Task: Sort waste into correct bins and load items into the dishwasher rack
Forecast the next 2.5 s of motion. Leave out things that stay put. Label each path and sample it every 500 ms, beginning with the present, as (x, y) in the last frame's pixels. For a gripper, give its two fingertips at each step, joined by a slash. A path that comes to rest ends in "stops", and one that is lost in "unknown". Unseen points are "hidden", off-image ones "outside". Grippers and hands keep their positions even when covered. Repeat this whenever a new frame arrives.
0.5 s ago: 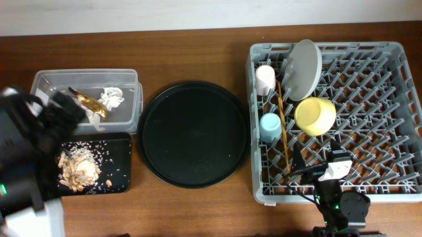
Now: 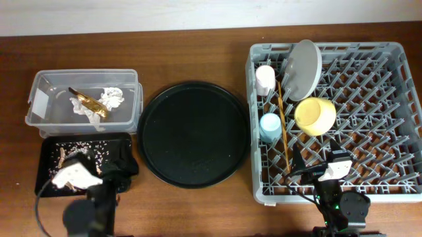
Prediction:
robot's left gripper: (94, 154)/(123, 140) (102, 155)/(134, 147) (103, 152)/(139, 150) stops

